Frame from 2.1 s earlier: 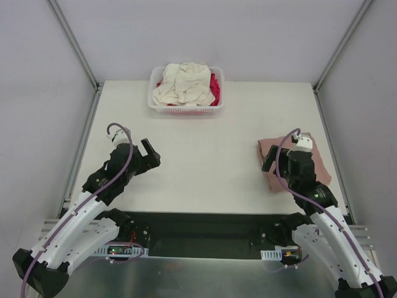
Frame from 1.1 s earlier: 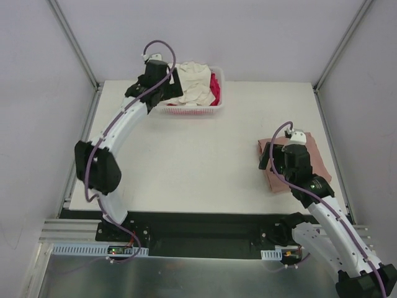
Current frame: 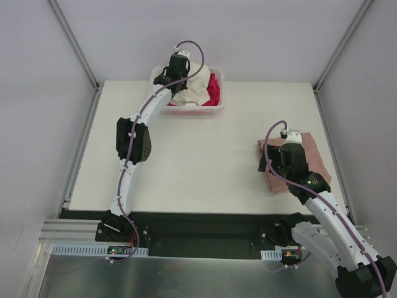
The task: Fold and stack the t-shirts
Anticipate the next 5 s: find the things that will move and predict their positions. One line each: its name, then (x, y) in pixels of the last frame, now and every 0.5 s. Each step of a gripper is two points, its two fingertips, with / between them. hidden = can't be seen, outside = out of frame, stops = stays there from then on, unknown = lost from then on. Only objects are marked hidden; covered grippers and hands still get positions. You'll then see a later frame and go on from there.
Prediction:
cream t-shirt: (186, 84) (184, 85) (192, 121) (193, 143) (194, 151) (194, 151) (194, 151) (194, 152) (194, 155) (198, 150) (209, 138)
robot's left gripper: (180, 82)/(181, 82) (186, 47)/(187, 48) (185, 54)/(186, 54) (205, 93)/(213, 95) (175, 134)/(196, 134) (136, 176)/(153, 164) (136, 179)/(153, 166) (140, 177)/(156, 164) (151, 161)/(163, 152) (158, 149)/(158, 149) (94, 114)/(94, 113)
robot's right gripper: (261, 160)/(283, 162) (261, 159)/(283, 161) (262, 158)/(284, 161) (261, 159)/(283, 161) (249, 162)/(270, 161) (178, 151)/(191, 135) (160, 149)/(169, 136) (172, 141)/(172, 141) (207, 119)/(207, 119) (239, 117)/(240, 117) (317, 98)/(317, 98)

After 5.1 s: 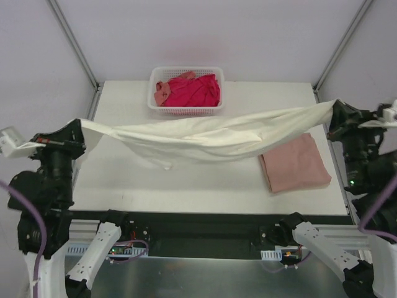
cream t-shirt: (211, 137) (198, 172) (205, 183) (204, 183) (204, 183) (204, 183) (204, 183) (204, 183) (204, 183) (203, 182) (204, 165)
robot's left gripper: (76, 118)/(76, 117) (85, 111)/(85, 110) (131, 149)/(151, 139) (117, 163)/(134, 149) (120, 151)/(130, 141) (130, 143)/(131, 143) (131, 143)/(131, 142) (131, 143)/(131, 142) (131, 143)/(131, 142) (131, 144)/(131, 144) (91, 84)/(91, 84)
robot's right gripper: (337, 99)/(337, 99) (334, 89)/(335, 89) (272, 125)/(290, 124) (254, 138)/(276, 137) (242, 168)/(262, 165) (227, 190)/(244, 181) (230, 204)/(238, 197) (230, 202)/(236, 197) (235, 197)/(236, 196) (238, 178)/(238, 178) (290, 107)/(290, 107)

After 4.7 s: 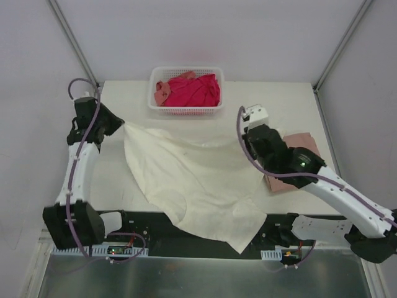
cream t-shirt: (202, 180) (206, 151) (180, 183) (180, 163) (190, 184) (192, 186) (191, 178) (189, 167) (187, 159) stops
robot's left gripper: (122, 121)/(122, 120) (49, 78)/(50, 78) outside (105, 50)/(106, 50) (122, 97)/(139, 93) (149, 147)/(167, 143) (140, 166)/(160, 159) (137, 144)/(154, 136) (130, 129)/(148, 122) (127, 163)/(144, 152) (132, 168)/(134, 166)
robot's right gripper: (250, 140)/(250, 140) (337, 94)/(337, 94) (359, 110)/(359, 110) (276, 91)/(276, 91) (248, 116)/(269, 112) (227, 160)/(246, 155) (225, 167)/(243, 166) (226, 136)/(244, 138) (227, 134)/(245, 134) (225, 158)/(244, 156) (227, 171)/(245, 169)

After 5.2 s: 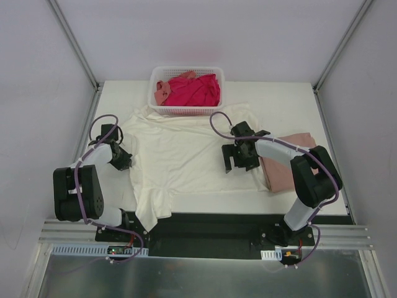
cream t-shirt: (185, 156) (182, 158) (182, 158) (179, 154) (177, 150) (177, 151) (179, 152) stops
robot's left gripper: (129, 166)/(129, 166) (104, 168)/(116, 150) (129, 165)/(146, 152) (122, 153)/(137, 140) (122, 139)/(138, 127) (122, 172)/(137, 156) (128, 180)/(140, 162) (114, 179)/(127, 162) (128, 177)/(142, 160) (136, 196)/(153, 180) (129, 190)/(146, 174)
robot's right gripper: (227, 171)/(246, 169) (227, 171)/(245, 169) (220, 170)/(239, 167) (212, 164)/(230, 161) (211, 159)/(228, 156) (163, 179)/(174, 170) (144, 192)/(154, 180) (148, 206)/(157, 192) (163, 180)/(177, 167) (216, 170)/(236, 164) (226, 167)/(245, 164)

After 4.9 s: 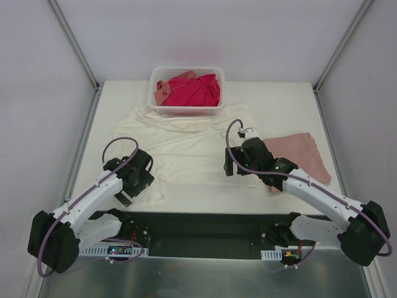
cream t-shirt: (180, 153) (180, 153) (177, 149) (174, 146) (174, 147) (174, 147) (175, 147) (176, 147) (176, 147) (176, 149) (177, 159)
robot's left gripper: (130, 201)/(147, 185) (123, 165)/(139, 149) (125, 148)/(140, 136) (125, 133)/(142, 124) (115, 153)/(133, 139) (121, 191)/(131, 179) (127, 189)/(131, 183) (130, 184)/(130, 184) (128, 183)/(128, 183) (126, 182)/(127, 181) (114, 183)/(114, 183)
robot's right gripper: (225, 167)/(244, 164) (223, 172)/(242, 168) (217, 169)/(235, 166) (213, 162)/(231, 160) (215, 161)/(234, 157) (233, 171)/(253, 170) (237, 169)/(257, 169) (236, 179)/(254, 179) (239, 183)/(248, 183) (244, 188)/(244, 188) (244, 206)/(244, 206)

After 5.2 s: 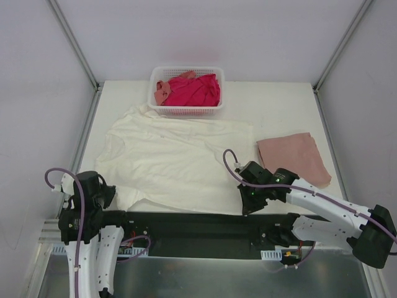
robot's left gripper: (112, 187)/(112, 187) (109, 196)/(110, 196) (120, 173)/(120, 172) (126, 148)/(126, 148) (135, 134)/(144, 127) (124, 154)/(142, 141) (121, 174)/(136, 159) (116, 190)/(129, 172) (130, 183)/(138, 173) (129, 183)/(134, 178) (133, 180)/(133, 179)
robot's right gripper: (244, 213)/(244, 213) (245, 224)/(245, 224) (246, 207)/(246, 207) (248, 189)/(248, 189) (247, 176)/(252, 176) (226, 180)/(245, 175) (224, 198)/(242, 193) (225, 206)/(243, 200) (226, 200)/(245, 193) (229, 200)/(248, 193) (230, 201)/(249, 194)

